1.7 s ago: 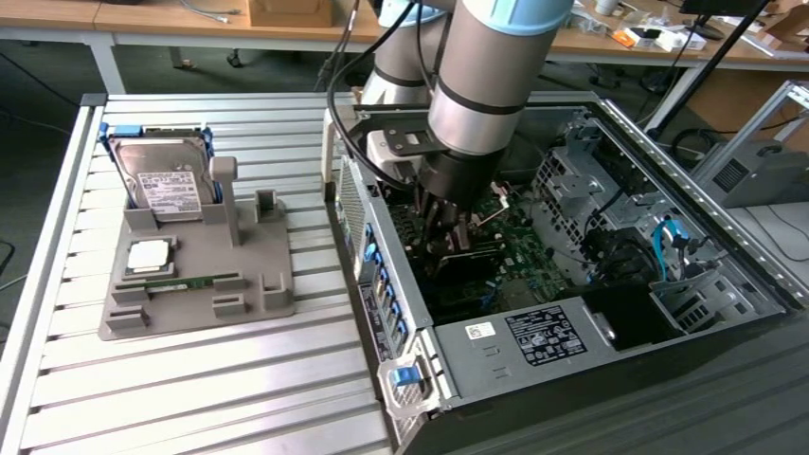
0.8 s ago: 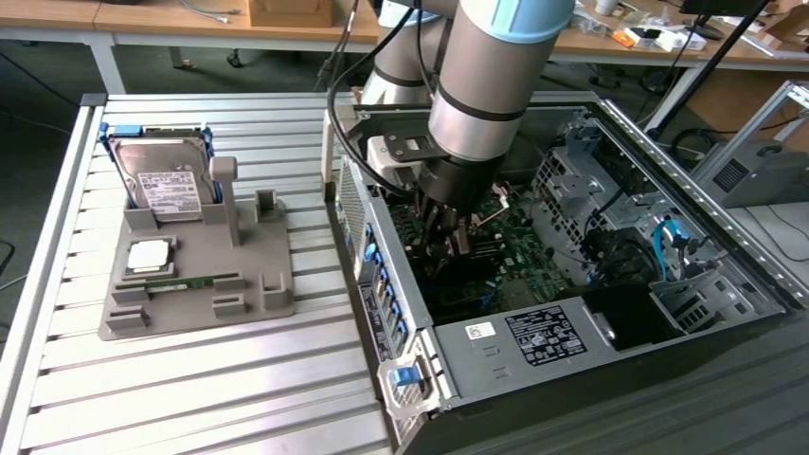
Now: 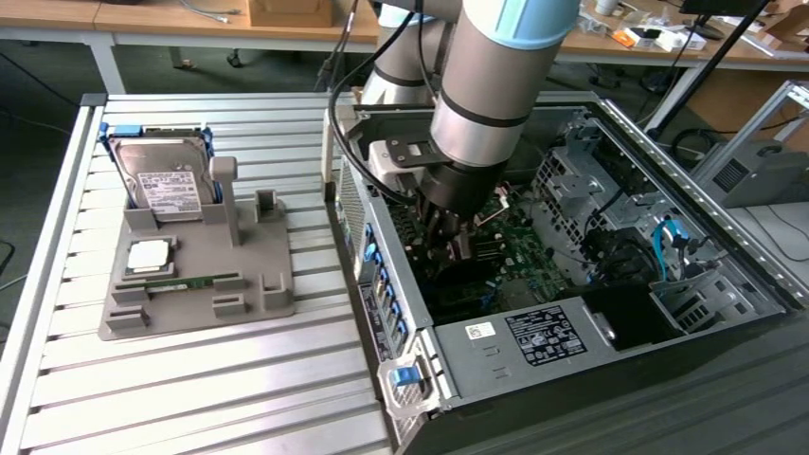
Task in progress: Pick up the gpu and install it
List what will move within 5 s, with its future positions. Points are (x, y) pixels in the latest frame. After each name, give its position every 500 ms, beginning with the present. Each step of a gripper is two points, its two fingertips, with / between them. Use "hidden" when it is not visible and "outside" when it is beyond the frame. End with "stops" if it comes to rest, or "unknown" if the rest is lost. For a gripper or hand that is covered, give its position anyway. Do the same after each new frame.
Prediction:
gripper: (426, 265)/(426, 266) (426, 266)/(426, 266) (426, 266)/(426, 266) (426, 254)/(427, 255) (418, 252)/(418, 252) (420, 257)/(420, 258) (420, 258)/(420, 258) (420, 258)/(420, 259) (420, 258)/(420, 258) (420, 253)/(420, 254) (422, 248)/(422, 248)

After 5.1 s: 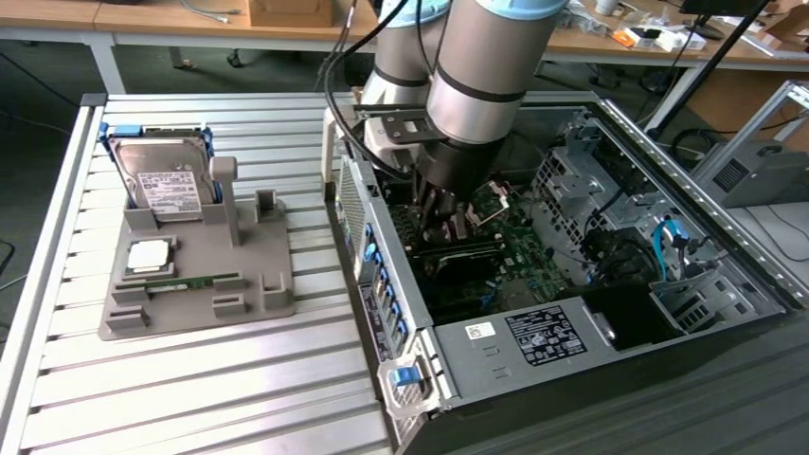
gripper: (422, 246)/(423, 246) (421, 243)/(421, 243) (413, 240)/(413, 241) (405, 238)/(405, 238) (404, 240)/(405, 240) (411, 248)/(411, 248) (421, 251)/(421, 252) (427, 257)/(427, 258) stops

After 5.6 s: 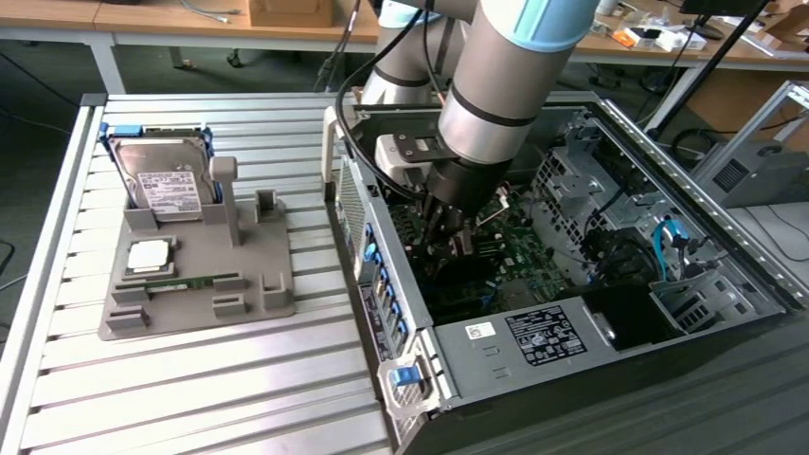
gripper: (424, 257)/(424, 257) (423, 258)/(423, 258) (422, 259)/(422, 259) (421, 259)/(422, 260) (421, 257)/(422, 258) (424, 251)/(424, 251) (425, 244)/(425, 245) (416, 243)/(416, 244) (407, 237)/(407, 238) (391, 236)/(391, 236) (387, 236)/(387, 236)

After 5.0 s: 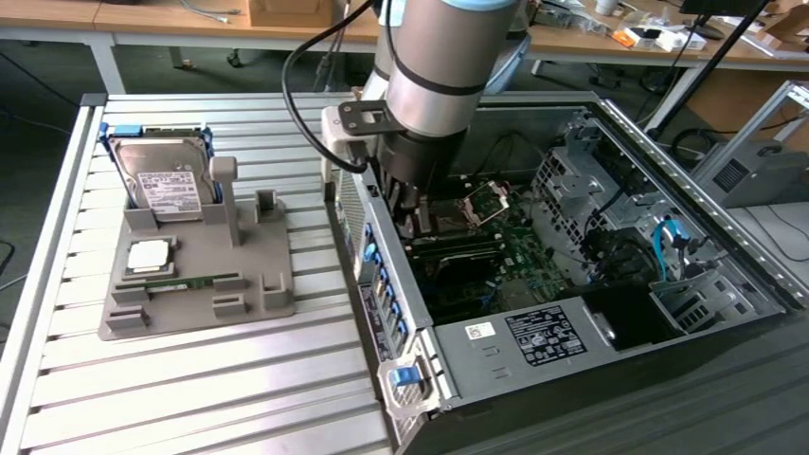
gripper: (387, 236)/(387, 236) (388, 239)/(388, 240) (389, 242)/(389, 243) (390, 245)/(391, 245) (395, 245)/(395, 245) (405, 243)/(405, 244) (411, 245)/(411, 246) (418, 248)/(418, 248) (426, 251)/(426, 251) stops

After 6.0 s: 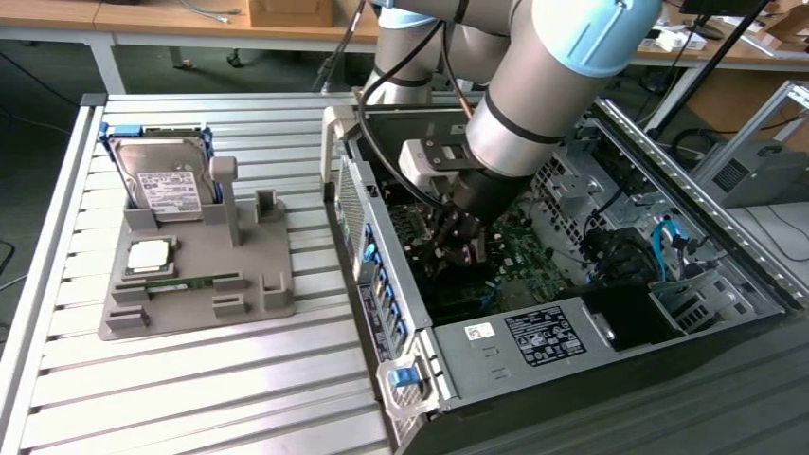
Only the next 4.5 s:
gripper: (430, 258)/(430, 258) (429, 259)/(430, 259) (429, 259)/(430, 260) (430, 260)/(430, 260) (429, 262)/(429, 262) (429, 263)/(429, 263) (431, 261)/(431, 261) (435, 252)/(436, 252) (452, 249)/(453, 250) (475, 246)/(475, 246)

